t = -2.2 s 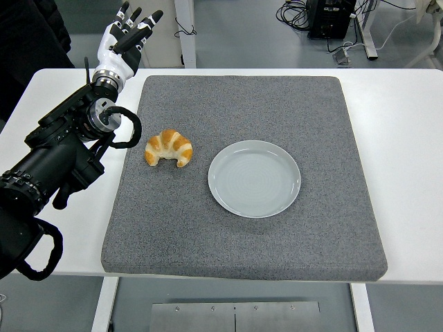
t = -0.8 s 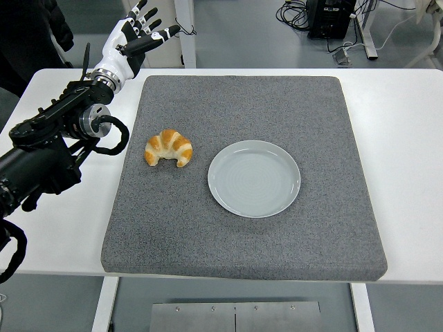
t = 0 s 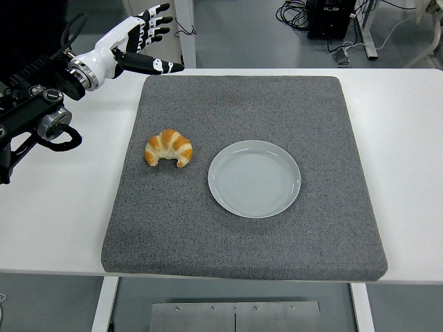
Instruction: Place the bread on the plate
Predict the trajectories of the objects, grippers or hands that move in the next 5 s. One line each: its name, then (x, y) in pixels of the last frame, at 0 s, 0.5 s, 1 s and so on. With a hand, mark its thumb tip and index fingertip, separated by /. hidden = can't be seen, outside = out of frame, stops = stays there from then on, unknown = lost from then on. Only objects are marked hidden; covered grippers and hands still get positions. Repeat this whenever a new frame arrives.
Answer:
golden croissant: (169, 147) (169, 147) (169, 147) (169, 147) (169, 147) (169, 147) (169, 147) (170, 139) (172, 121) (172, 70) (174, 24)
white and black robot hand: (183, 67)/(169, 6) (174, 101)/(177, 32) (169, 127)/(183, 60) (159, 154)/(181, 94) (168, 166)/(192, 108) (168, 163)/(192, 107) (172, 162)/(194, 115) (178, 154)/(196, 122) (180, 136)/(194, 116) (181, 87)/(196, 65) (183, 42)/(200, 17)

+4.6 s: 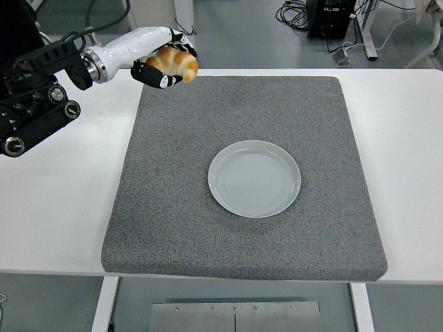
golden croissant: (172, 62) (175, 17) (225, 31) (255, 82) (265, 129) (255, 153) (254, 170) (252, 175) (251, 179) stops
white and black robot hand: (181, 78)/(197, 56) (184, 35)/(202, 9) (233, 51)/(256, 24) (262, 101)/(287, 79) (271, 144)/(296, 126) (261, 167)/(285, 148) (259, 182)/(282, 165) (257, 188)/(284, 167) (256, 195)/(289, 166) (255, 200)/(299, 152) (259, 171)/(296, 111)

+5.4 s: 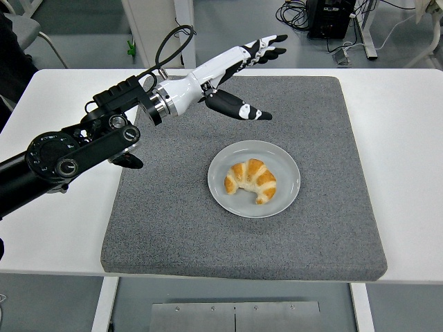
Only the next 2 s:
white and black robot hand: (271, 117)/(287, 37) (240, 58)/(222, 1) (207, 34)/(177, 0) (186, 18)/(150, 0) (171, 8)/(134, 0)

